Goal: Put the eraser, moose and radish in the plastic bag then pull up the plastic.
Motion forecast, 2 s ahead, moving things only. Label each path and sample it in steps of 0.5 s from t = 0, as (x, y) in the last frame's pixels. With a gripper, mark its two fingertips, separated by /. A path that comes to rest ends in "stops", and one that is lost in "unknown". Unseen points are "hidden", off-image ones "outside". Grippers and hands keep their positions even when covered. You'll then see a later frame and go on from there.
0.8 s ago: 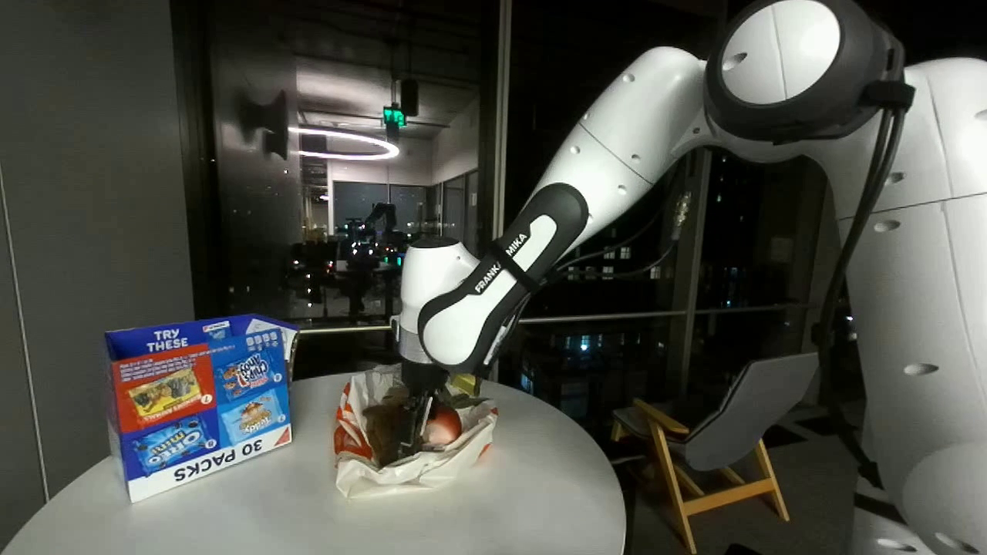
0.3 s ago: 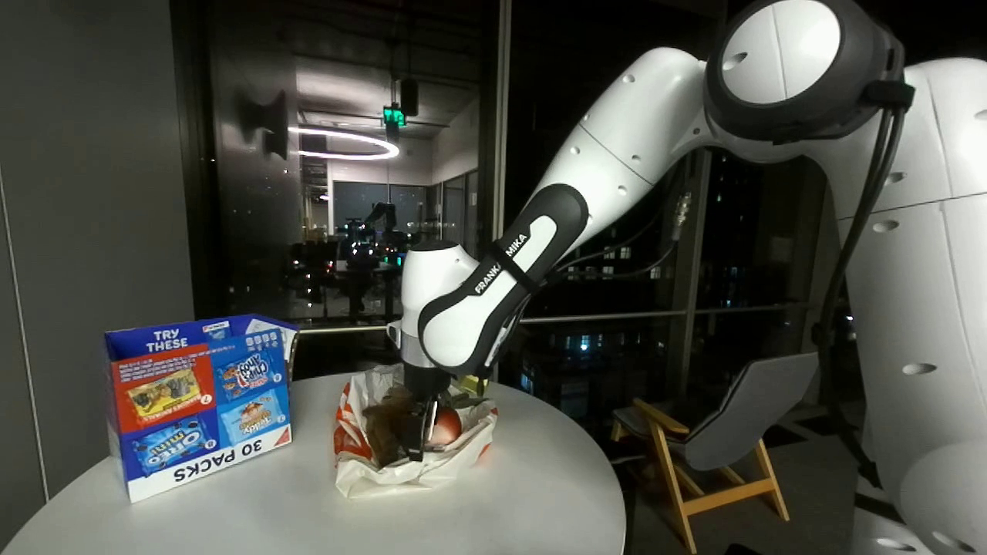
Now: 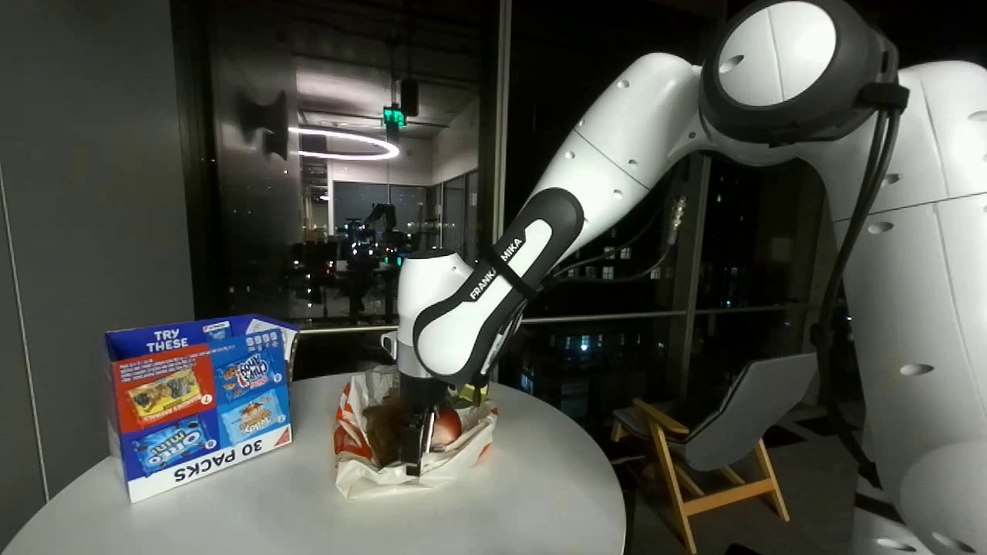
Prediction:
gripper: (425, 436)/(414, 472) (418, 449)/(408, 486) (416, 470)/(411, 488) (411, 462)/(410, 465) (399, 418)/(398, 422)

